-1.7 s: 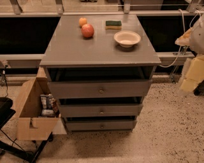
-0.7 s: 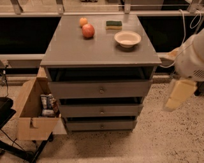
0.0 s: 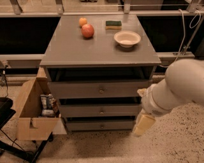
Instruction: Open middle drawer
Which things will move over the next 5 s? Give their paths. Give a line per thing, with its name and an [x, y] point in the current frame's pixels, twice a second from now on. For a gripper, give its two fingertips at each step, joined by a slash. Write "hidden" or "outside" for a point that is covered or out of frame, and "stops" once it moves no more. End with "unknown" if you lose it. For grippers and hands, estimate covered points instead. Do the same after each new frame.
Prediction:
robot gripper: [136, 135]/[138, 91] [129, 134]/[134, 94] [122, 133]/[129, 96] [120, 136]/[126, 101] [119, 137]/[124, 105] [117, 135]/[120, 107] [116, 133]/[117, 106] [116, 129]/[117, 103] [117, 128]/[118, 103] stops

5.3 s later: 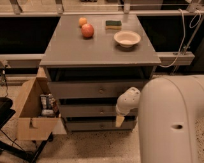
gray wooden drawer: [101, 108] [101, 108] [101, 108] [101, 109] [101, 109] [101, 110] [101, 112] stops
robot gripper: [118, 126]/[119, 103] [116, 123]/[117, 105] [115, 119]/[115, 106] [115, 116]/[115, 107] [115, 112]/[115, 108] [116, 113]/[116, 109] [117, 116]/[117, 112] [117, 116]/[117, 112] [117, 116]/[117, 112] [117, 119]/[117, 112] [117, 121]/[118, 112]

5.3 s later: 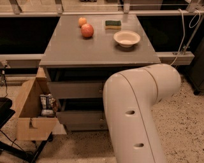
gray wooden drawer: [101, 113] [101, 116] [101, 119] [101, 122] [101, 122] [101, 123] [101, 124] stops
robot gripper: [117, 123]/[118, 112] [117, 131]/[118, 118] [118, 139]/[118, 124] [118, 146]/[118, 127] [119, 151]/[120, 126] [120, 154]/[121, 129] [121, 152]/[122, 135] [122, 150]/[123, 140] stops

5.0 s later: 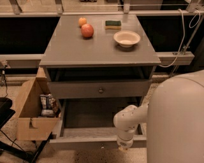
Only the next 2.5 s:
robot gripper: [122, 150]/[123, 140] [122, 156]/[123, 136] [121, 162]/[124, 132] [123, 146]/[125, 126] [128, 128]/[129, 118] [139, 115]/[139, 107]

